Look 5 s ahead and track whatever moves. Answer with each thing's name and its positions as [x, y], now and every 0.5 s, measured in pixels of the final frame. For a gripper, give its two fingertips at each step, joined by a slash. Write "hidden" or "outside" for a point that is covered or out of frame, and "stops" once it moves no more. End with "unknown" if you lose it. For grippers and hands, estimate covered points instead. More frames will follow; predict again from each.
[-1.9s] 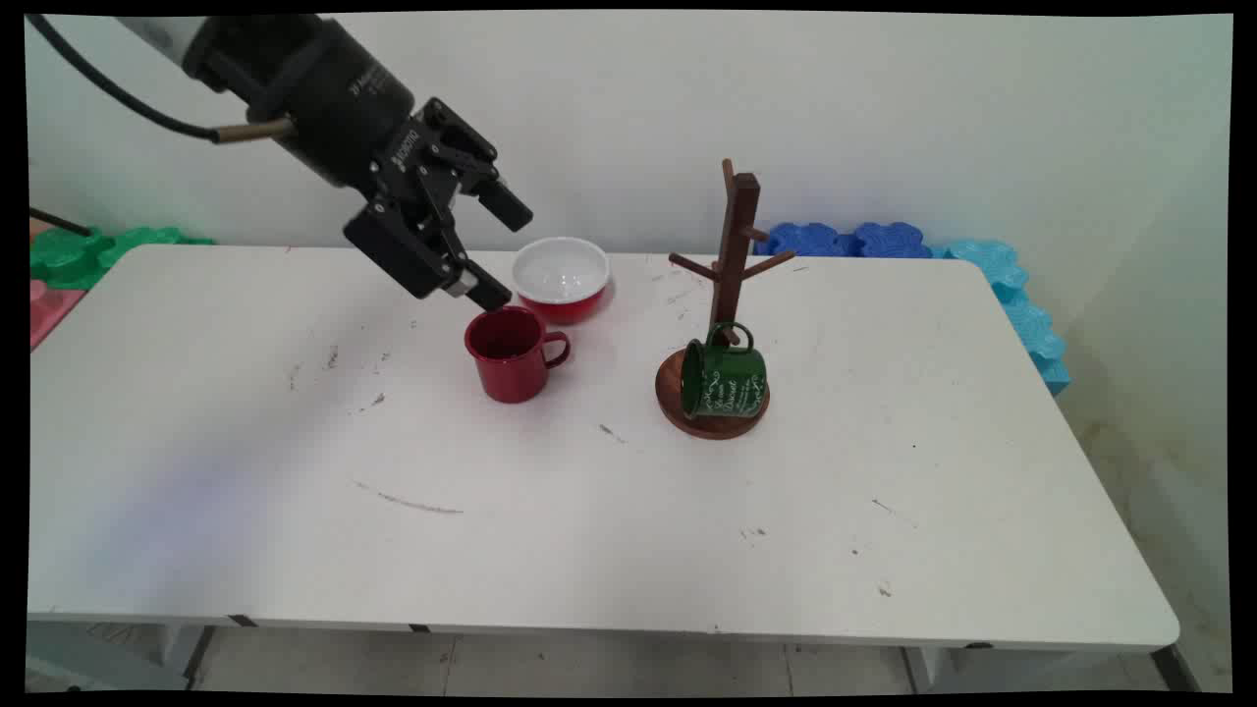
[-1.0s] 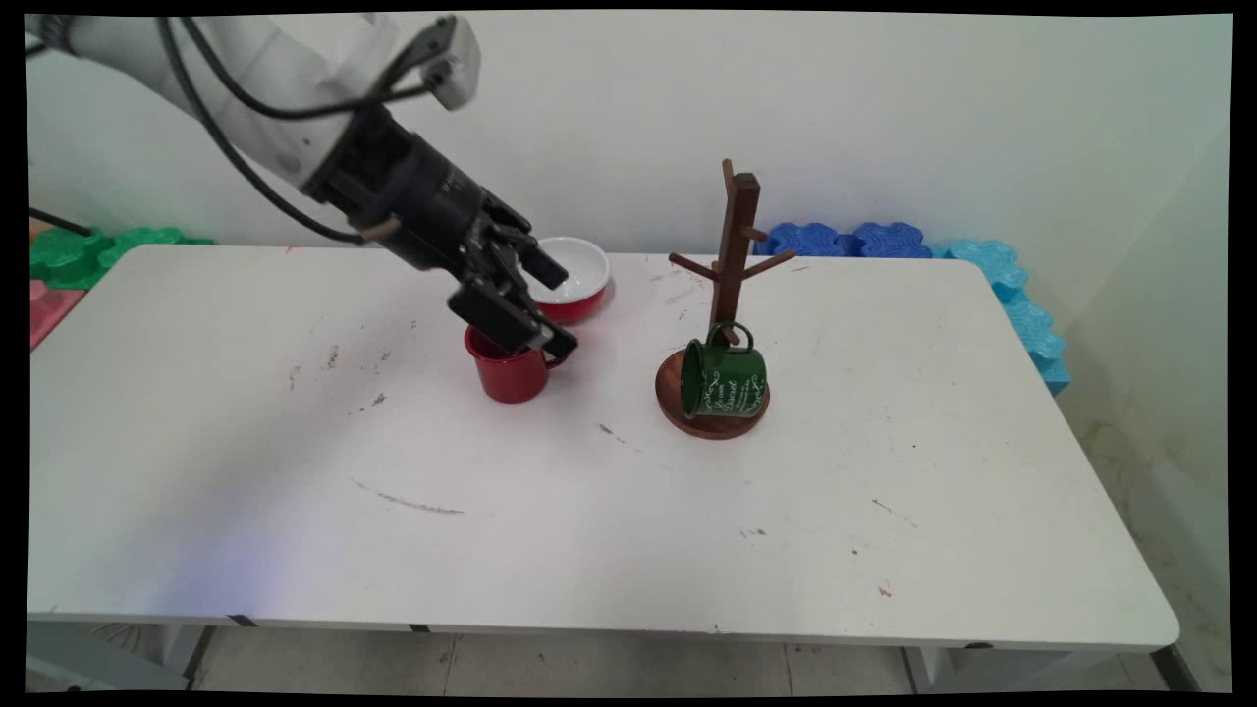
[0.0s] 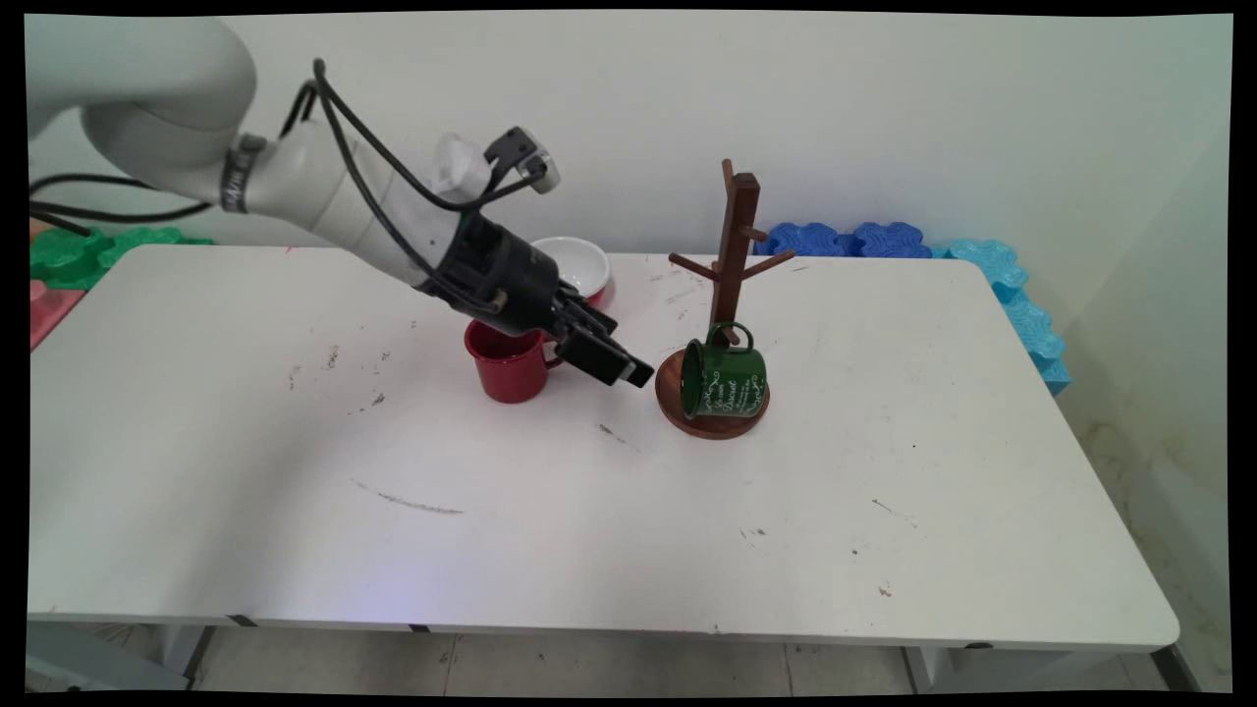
black robot gripper: [648, 379]/[615, 326] [678, 378]/[641, 337] [705, 383]/[671, 351] [723, 395]/[694, 359] [740, 407]/[717, 367] [752, 414]/[730, 372] [761, 418]/[739, 375] [764, 414]/[745, 375] [758, 398]/[747, 382] stops

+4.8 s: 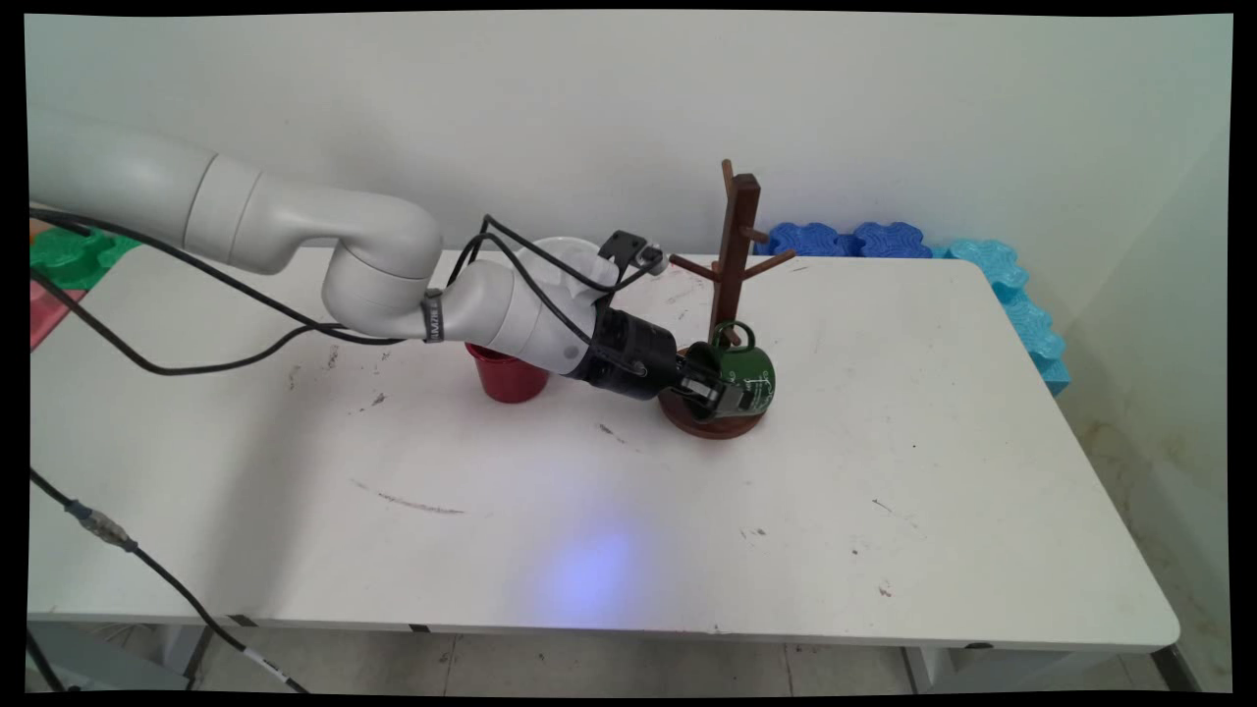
green mug: [733, 375] [733, 381] [734, 378] [735, 376] [736, 376] [738, 377] [741, 380] [745, 382] [748, 387] [751, 394] [754, 400]
black robot gripper: [756, 397]/[748, 385] [754, 402]/[747, 390] [754, 400]/[748, 388] [754, 398]/[748, 386] [755, 398]/[749, 386] [756, 400]/[750, 388] [758, 402]/[753, 390] [761, 405]/[757, 394] [763, 411]/[760, 399] [764, 418]/[762, 406] [766, 425]/[764, 413]

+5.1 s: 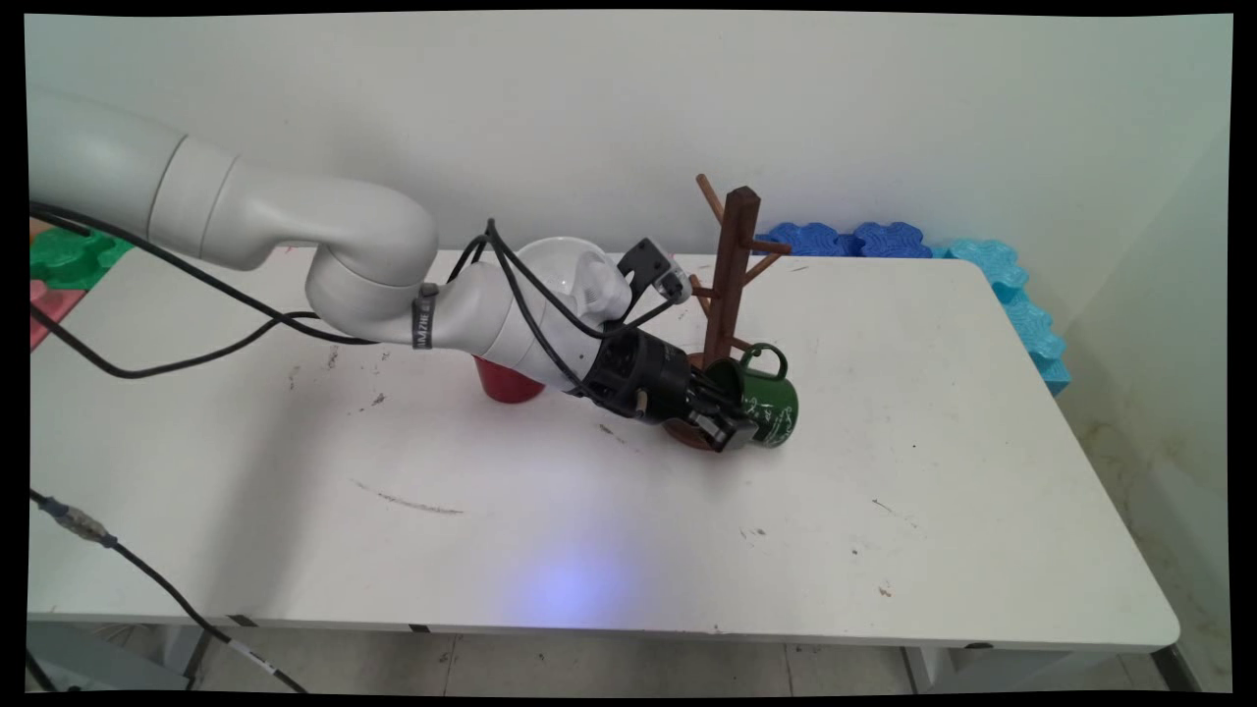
green mug: [754, 403] [758, 400] [759, 400] [753, 410] [727, 410] [679, 401] [624, 401] [566, 406] [510, 417] [474, 424] [458, 429]
black robot gripper: [766, 426]/[764, 414] [768, 426]/[766, 414] [769, 426]/[767, 414] [759, 437]/[759, 424] [731, 438]/[733, 424] [679, 429]/[683, 417] [619, 430]/[624, 418] [557, 436]/[564, 424] [495, 447]/[505, 435] [456, 454]/[466, 442] [439, 460]/[449, 448]

